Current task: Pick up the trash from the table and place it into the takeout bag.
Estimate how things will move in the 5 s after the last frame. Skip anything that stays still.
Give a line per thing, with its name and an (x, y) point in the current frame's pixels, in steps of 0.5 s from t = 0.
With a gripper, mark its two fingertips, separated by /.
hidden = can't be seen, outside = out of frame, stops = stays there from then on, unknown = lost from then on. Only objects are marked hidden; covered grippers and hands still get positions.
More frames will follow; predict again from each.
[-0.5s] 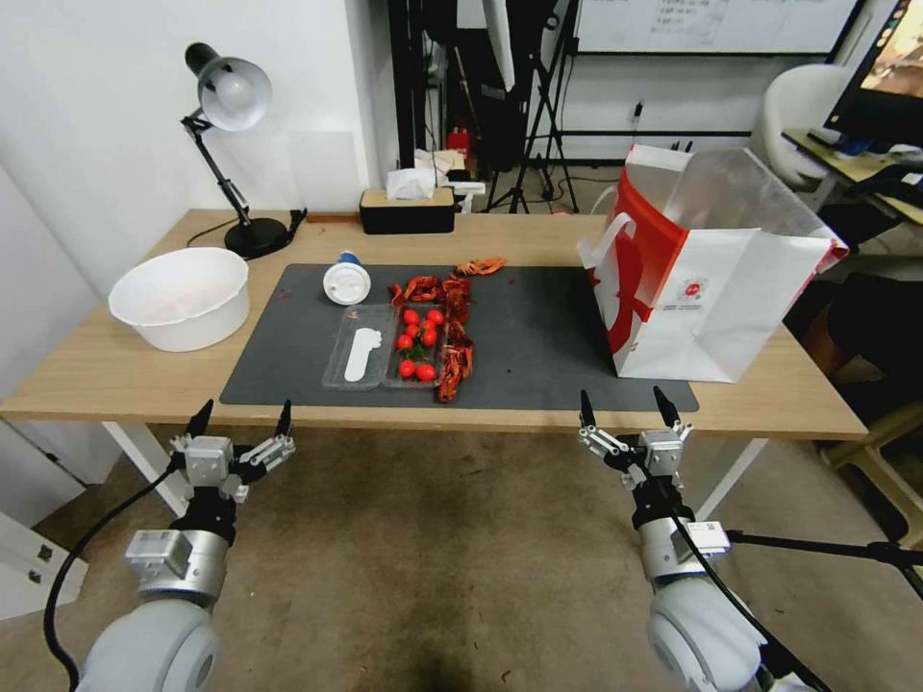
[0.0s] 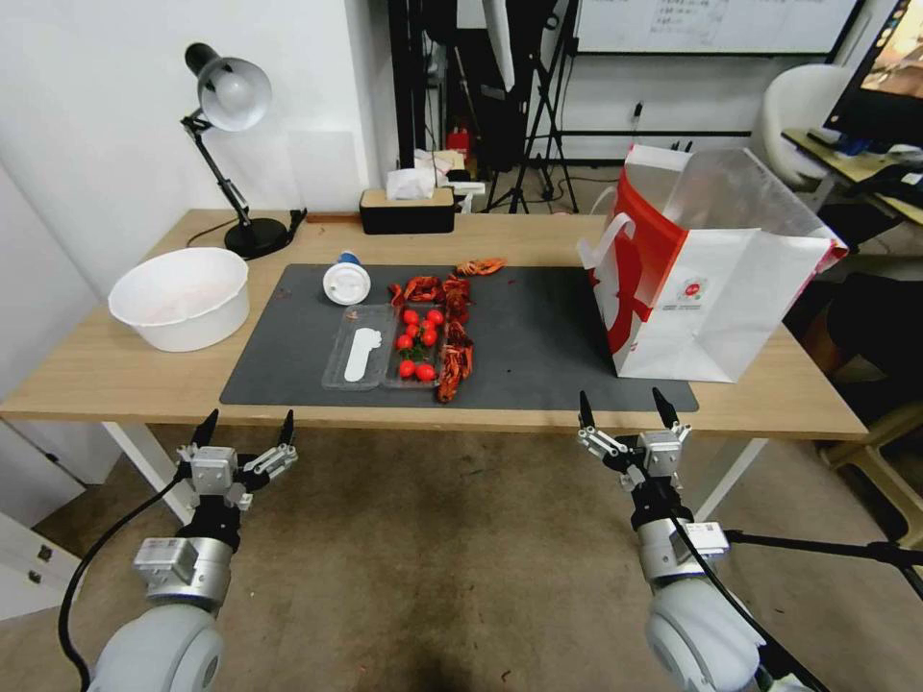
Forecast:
blue and white paper cup: (346, 280) (346, 280) (346, 280) (346, 280) (346, 280) (346, 280) (346, 280) (345, 276) (348, 259) (445, 200) (566, 146)
robot's left gripper: (218, 411)/(289, 411) (242, 375)/(310, 382) (290, 313)/(348, 319) (312, 287)/(365, 287) (319, 276)/(371, 277) (326, 271)/(376, 272) (320, 270)/(370, 273) (324, 272)/(369, 276) (331, 261)/(367, 266) (400, 202)/(437, 208) (515, 159)/(553, 171)

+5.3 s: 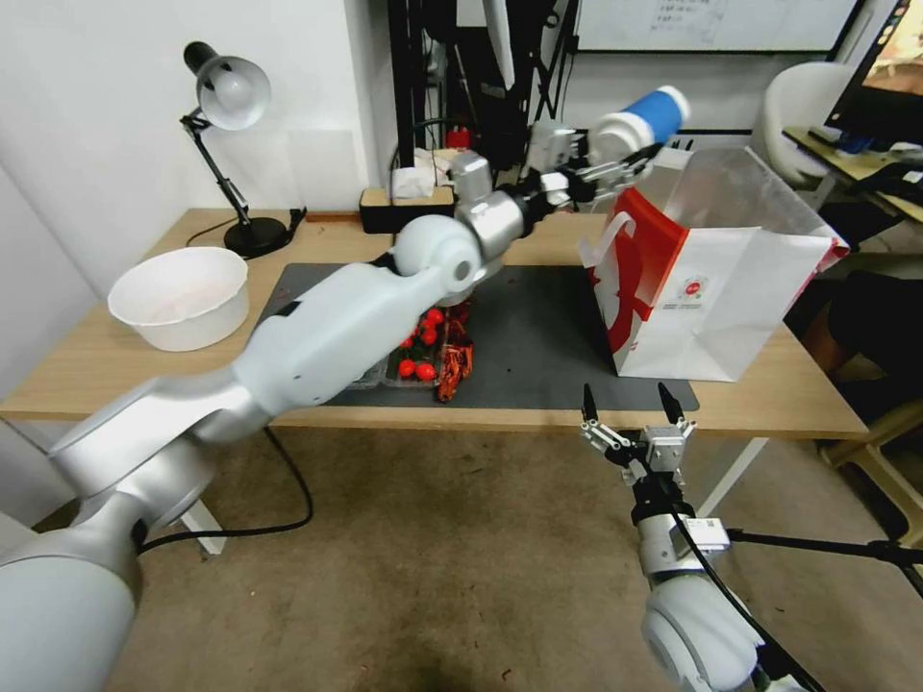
blue and white paper cup: (637, 127) (709, 131) (714, 159) hidden hidden hidden hidden hidden hidden hidden hidden
robot's left gripper: (600, 133)/(641, 148) (693, 138)/(739, 152) (689, 161)/(743, 181) (678, 155)/(740, 177) (649, 138)/(710, 156) (517, 154)/(569, 165) (364, 209)/(414, 222) (272, 281)/(336, 294) (229, 329)/(299, 335) (211, 360)/(282, 362) (206, 391)/(277, 392)
robot's right gripper: (660, 383)/(589, 384) (661, 380)/(590, 382) (664, 379)/(592, 380) (665, 380)/(593, 380) (666, 379)/(593, 380) (666, 378)/(594, 379) (656, 383)/(585, 385) (655, 389)/(583, 392) (657, 399)/(584, 401) (660, 404)/(587, 405) (662, 408)/(589, 408)

